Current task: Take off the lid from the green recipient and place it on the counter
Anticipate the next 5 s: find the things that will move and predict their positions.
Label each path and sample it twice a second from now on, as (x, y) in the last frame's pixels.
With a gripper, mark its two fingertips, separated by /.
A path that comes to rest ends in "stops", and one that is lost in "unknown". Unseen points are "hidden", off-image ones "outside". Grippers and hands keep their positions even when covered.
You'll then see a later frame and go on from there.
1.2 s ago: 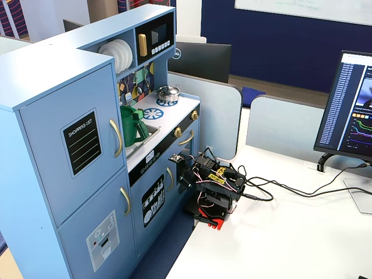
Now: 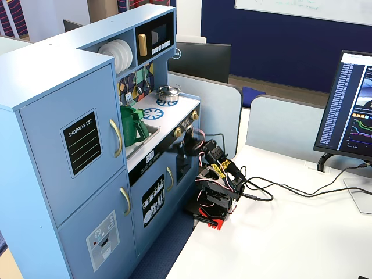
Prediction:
green lid: (128, 113) (128, 113) (128, 113) (128, 113) (128, 113) (128, 112) (129, 108) (136, 107) (148, 110) (155, 113) (155, 115)
black robot gripper: (165, 151)/(169, 149) (151, 132)/(162, 123) (143, 124)/(155, 113) (137, 122)/(148, 111) (131, 121)/(142, 110) (131, 118)/(139, 110) (133, 113)/(139, 107) (140, 111)/(147, 106) (153, 113)/(159, 109) (160, 115)/(166, 112) (159, 118)/(166, 115)

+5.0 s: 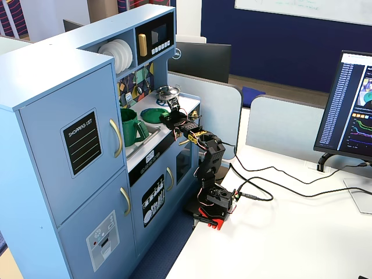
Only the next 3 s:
black robot gripper: (159, 118)/(166, 115) (153, 120)/(166, 115) (155, 131)/(168, 124) (164, 161)/(173, 157) (174, 182)/(178, 181) (179, 193)/(181, 191) (178, 192)/(181, 191)

